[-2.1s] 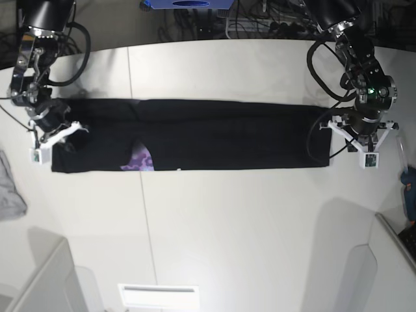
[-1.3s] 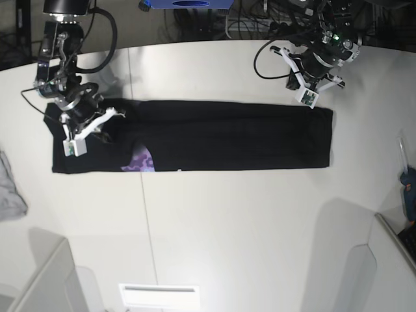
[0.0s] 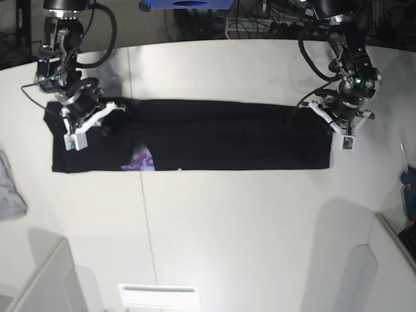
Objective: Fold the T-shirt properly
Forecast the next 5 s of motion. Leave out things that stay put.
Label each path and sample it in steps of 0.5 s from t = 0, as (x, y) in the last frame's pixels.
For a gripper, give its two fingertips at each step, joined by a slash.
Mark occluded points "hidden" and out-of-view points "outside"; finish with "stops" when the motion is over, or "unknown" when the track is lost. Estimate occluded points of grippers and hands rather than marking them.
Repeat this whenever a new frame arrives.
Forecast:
black T-shirt with sun print: (189, 136) (189, 136) (189, 136) (189, 136) (195, 134) (202, 132) (195, 132) (181, 133) (173, 132) stops
robot's left gripper: (326, 135)/(326, 135) (372, 138)/(360, 140) (358, 133)/(327, 138) (334, 133)/(320, 135) (331, 131)/(329, 132) (347, 134)/(345, 134) (301, 135)/(299, 135) (242, 131)/(240, 130) (209, 128)/(207, 127) (201, 130)/(199, 129) (202, 130)/(199, 129)
robot's right gripper: (112, 140)/(112, 140) (113, 139)/(113, 139) (113, 138)/(113, 138) (114, 135)/(113, 135) (117, 135)/(116, 135) (122, 134)/(122, 134) (117, 134)/(117, 134) stops

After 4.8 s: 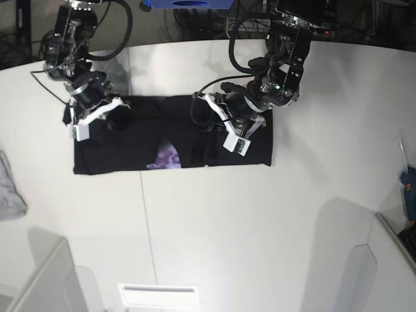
black T-shirt with sun print: (171, 132) (171, 132) (171, 132) (171, 132) (171, 132) (171, 132) (171, 132) (167, 132) (151, 132) (153, 134) (163, 135)
robot's left gripper: (201, 130)/(199, 129) (211, 134)/(189, 125) (229, 140)/(212, 134) (310, 130)/(310, 130) (342, 118)/(342, 118) (337, 116)/(337, 116) (301, 127)/(301, 127) (268, 131)/(268, 131) (234, 132)/(234, 132) (215, 131)/(215, 131) (214, 128)/(214, 128)
robot's right gripper: (116, 134)/(116, 134) (117, 134)/(116, 134) (103, 148)/(103, 148) (62, 162)/(45, 152) (67, 157)/(53, 145) (78, 143)/(64, 136) (102, 148)/(87, 143) (93, 140)/(91, 140) (71, 148)/(69, 148) (95, 152)/(93, 153) (130, 152)/(128, 153)

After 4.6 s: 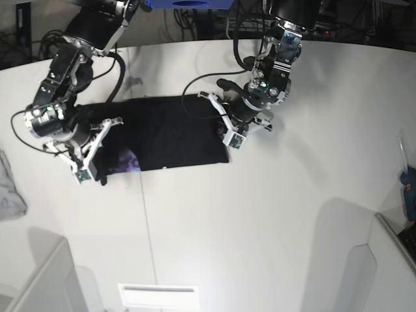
black T-shirt with sun print: (155, 135) (165, 135) (175, 136) (180, 136) (180, 135) (182, 134) (185, 133) (189, 132) (192, 130) stops
robot's left gripper: (214, 130)/(214, 130) (214, 128)/(214, 128) (216, 127)/(216, 127) (218, 125)/(218, 125) (245, 113)/(245, 112) (284, 102)/(284, 102) (306, 103)/(306, 103) (307, 101)/(307, 101) (297, 107)/(297, 107) (286, 132)/(260, 129) (239, 134)/(216, 137)
robot's right gripper: (101, 153)/(98, 154) (140, 152)/(138, 152) (175, 158)/(172, 159) (193, 151)/(191, 152) (199, 145)/(197, 146) (205, 144)/(203, 144) (221, 141)/(201, 144) (255, 121)/(236, 130) (234, 137)/(234, 137) (173, 144)/(173, 144) (156, 144)/(156, 144)

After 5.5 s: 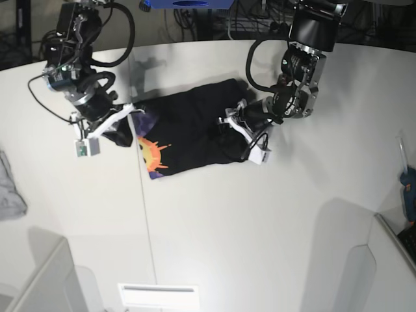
black T-shirt with sun print: (192, 130) (197, 124) (194, 120) (191, 116) (186, 112) (183, 111) (182, 112) (182, 115) (181, 118) stops
robot's left gripper: (216, 135)/(210, 136) (217, 137)/(214, 137) (204, 142)/(202, 138) (195, 140)/(195, 136) (179, 135)/(180, 131) (172, 134)/(173, 130) (172, 137)/(173, 133) (162, 167)/(172, 133) (142, 211)/(146, 170) (232, 170)/(231, 170) (276, 102)/(276, 102)
robot's right gripper: (129, 149)/(129, 149) (98, 129)/(98, 129) (99, 120)/(99, 120) (87, 102)/(87, 102) (89, 97)/(88, 97) (88, 97)/(88, 97) (88, 96)/(88, 96) (89, 96)/(89, 96) (90, 94)/(90, 94) (63, 92)/(63, 92) (74, 60)/(74, 60)

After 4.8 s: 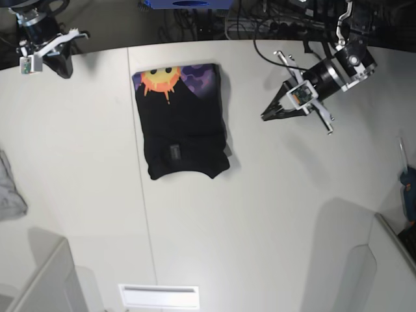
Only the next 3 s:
robot's left gripper: (261, 125)/(261, 125) (279, 64)/(279, 64) (296, 9)/(295, 9) outside outside outside (261, 2)/(260, 2)
robot's right gripper: (61, 83)/(61, 83) (84, 36)/(84, 36) outside outside outside outside outside

